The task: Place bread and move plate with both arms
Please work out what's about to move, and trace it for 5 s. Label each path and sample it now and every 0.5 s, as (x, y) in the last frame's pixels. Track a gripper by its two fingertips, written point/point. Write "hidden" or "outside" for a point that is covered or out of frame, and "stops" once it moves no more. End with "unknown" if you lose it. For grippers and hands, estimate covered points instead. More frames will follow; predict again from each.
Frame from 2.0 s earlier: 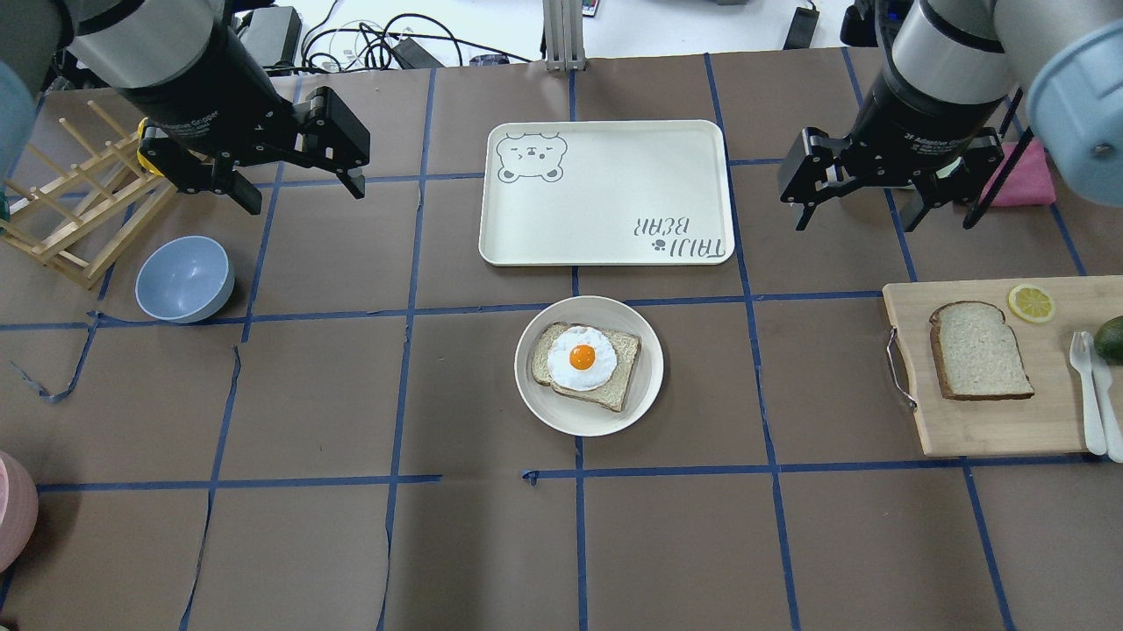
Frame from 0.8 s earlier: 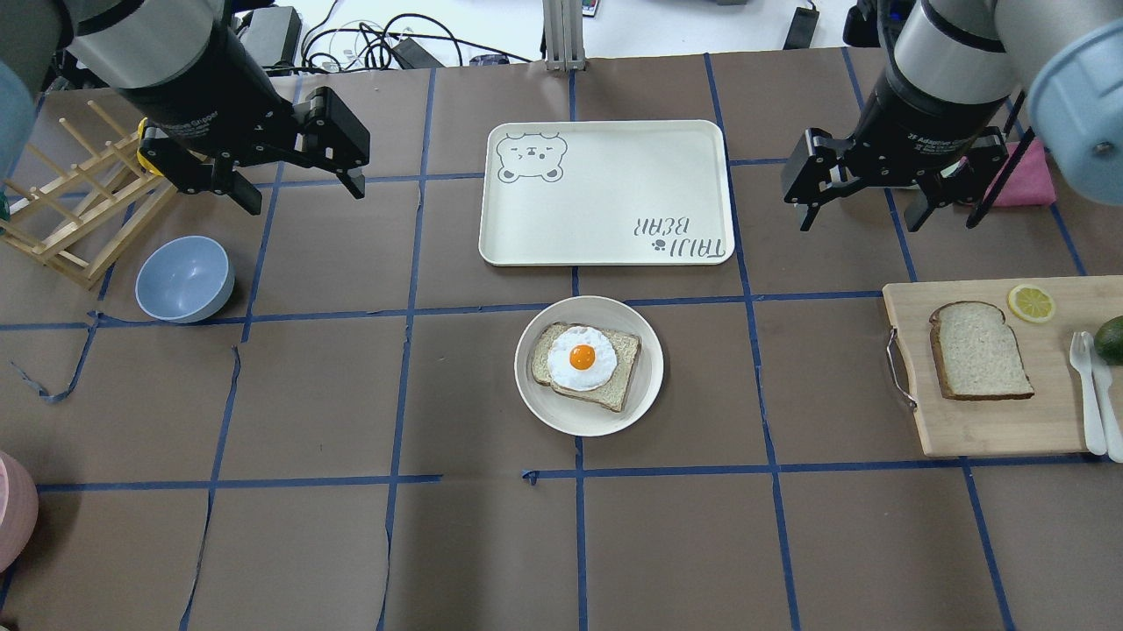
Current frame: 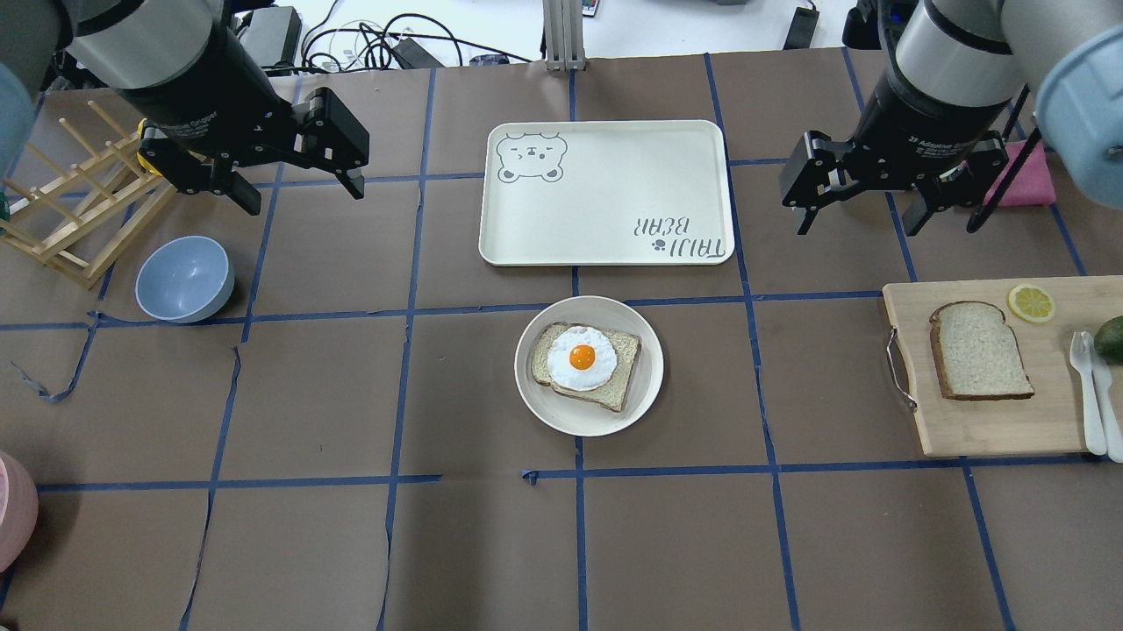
robot's right gripper: (802, 227)/(901, 228) (797, 231)/(896, 231) (799, 231)/(897, 232) (849, 226)/(944, 230) (887, 247)/(974, 256) (897, 297)/(978, 306) (920, 316)/(979, 321) (925, 310)/(975, 316) (921, 314)/(967, 320) (928, 317)/(959, 321) (942, 327)/(948, 327)

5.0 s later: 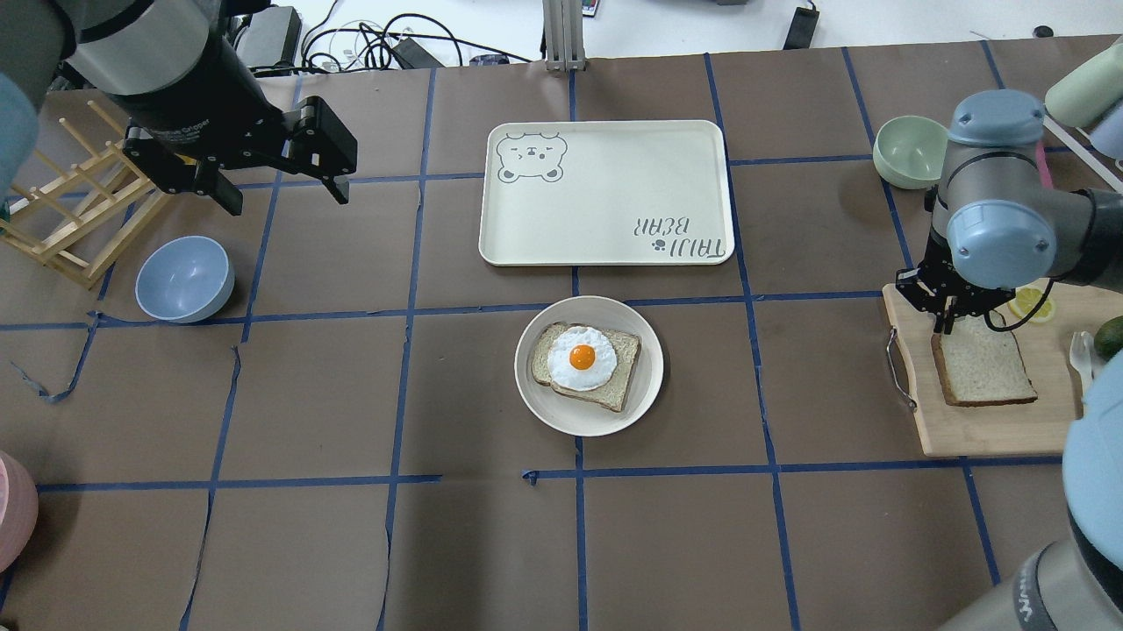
plain bread slice: (983, 356) (987, 357) (953, 324) (847, 331) (728, 347) (608, 364) (581, 368) stops
robot's left gripper: (244, 207)/(342, 196) (244, 208)/(341, 196) (242, 211)/(340, 200) (241, 213)/(339, 202) (240, 214)/(338, 202) (239, 214)/(338, 202) (240, 214)/(338, 202) (239, 214)/(337, 202) (246, 215)/(343, 205) (296, 259)/(383, 251) (389, 332)/(461, 332)
robot's right gripper: (942, 327)/(948, 328) (956, 323)/(962, 324) (932, 283)/(935, 283) (772, 269)/(775, 269) (627, 309)/(629, 310) (574, 323)/(576, 325) (566, 324)/(568, 326) (557, 300)/(573, 312) (583, 236)/(644, 261) (663, 205)/(744, 204) (723, 192)/(811, 179)

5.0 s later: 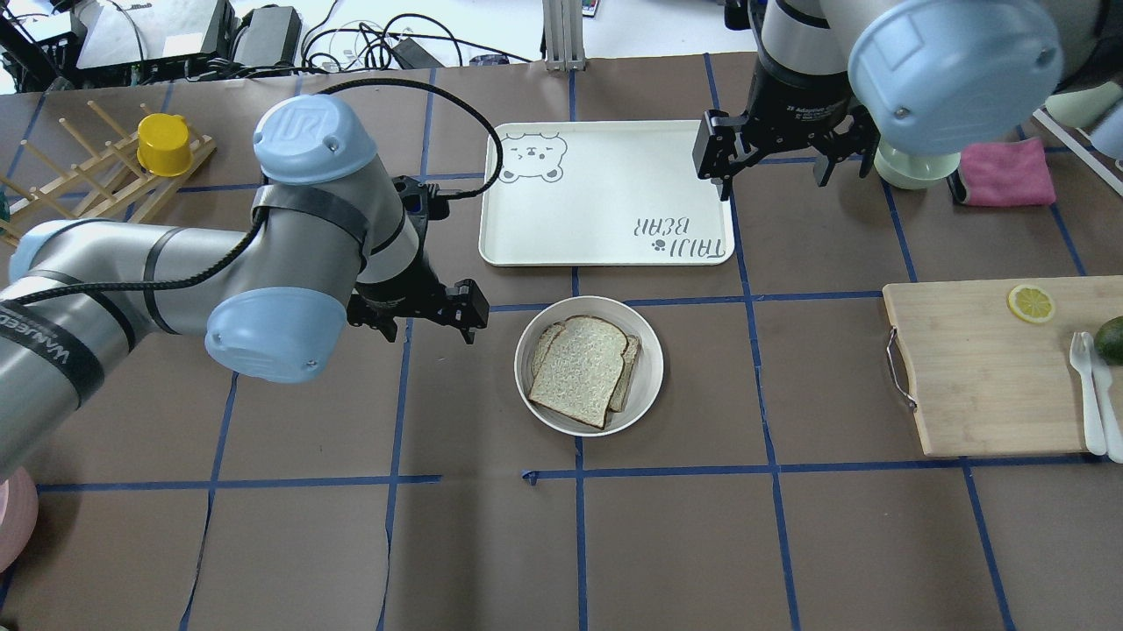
plain bread slice: (579, 370) (579, 370) (579, 370) (579, 370) (574, 368) (568, 367) (575, 350) (575, 304) (571, 247) (581, 201) (587, 184)
round white plate: (588, 365) (588, 365) (588, 365) (588, 365) (584, 364) (578, 363) (580, 347) (579, 302) (576, 247) (584, 203) (593, 184)
bread slice with fried egg: (586, 365) (586, 365) (586, 365) (586, 365) (583, 364) (578, 363) (577, 348) (575, 303) (573, 249) (581, 203) (589, 185)
robot's left gripper: (393, 333)/(465, 333) (441, 332)/(504, 337) (463, 348)/(522, 354) (478, 357)/(523, 362) (490, 353)/(531, 358) (509, 350)/(517, 351) (514, 332)/(517, 332) (500, 302)/(503, 302) (504, 246)/(507, 245) (517, 203)/(520, 203) (528, 182)/(531, 182)
robot's right gripper: (725, 192)/(814, 179) (749, 189)/(840, 177) (770, 182)/(864, 174) (765, 187)/(860, 181) (768, 191)/(863, 184) (771, 188)/(866, 182) (773, 178)/(869, 171) (769, 156)/(866, 150) stops

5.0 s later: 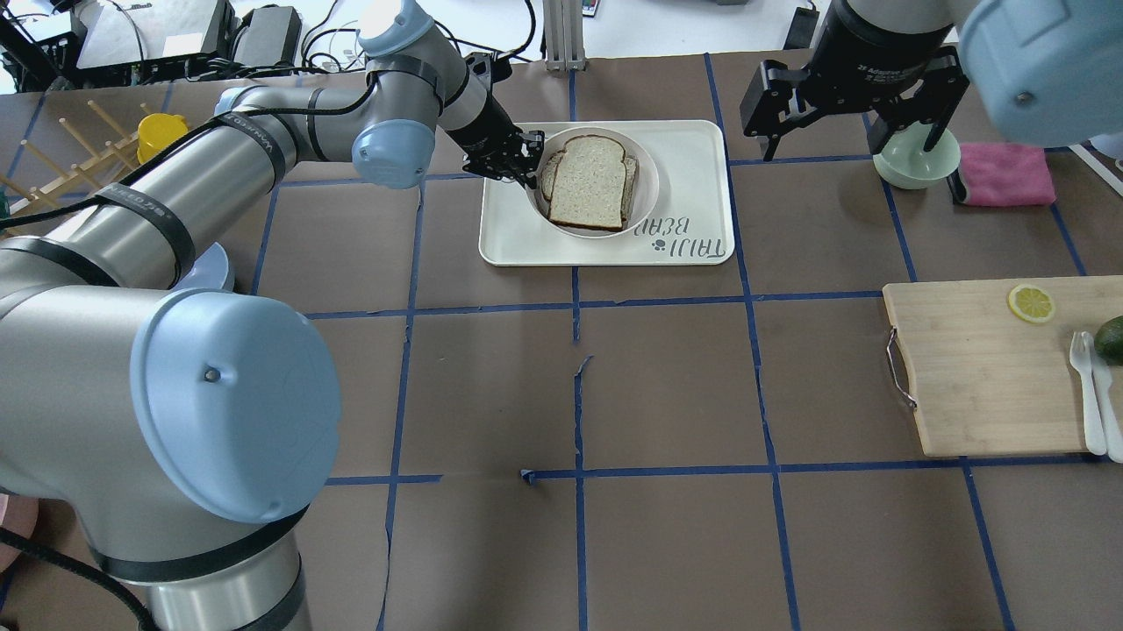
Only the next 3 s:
robot's left gripper: (529, 182)/(531, 182) (532, 188)/(536, 187) (504, 177)/(550, 166) (455, 176)/(522, 164) (393, 214)/(477, 201) (338, 239)/(429, 232) (281, 198)/(376, 194)
robot's right gripper: (770, 152)/(868, 146) (770, 156)/(867, 151) (767, 174)/(864, 170) (770, 181)/(867, 176) (772, 192)/(869, 186) (793, 190)/(890, 186) (798, 188)/(896, 185)

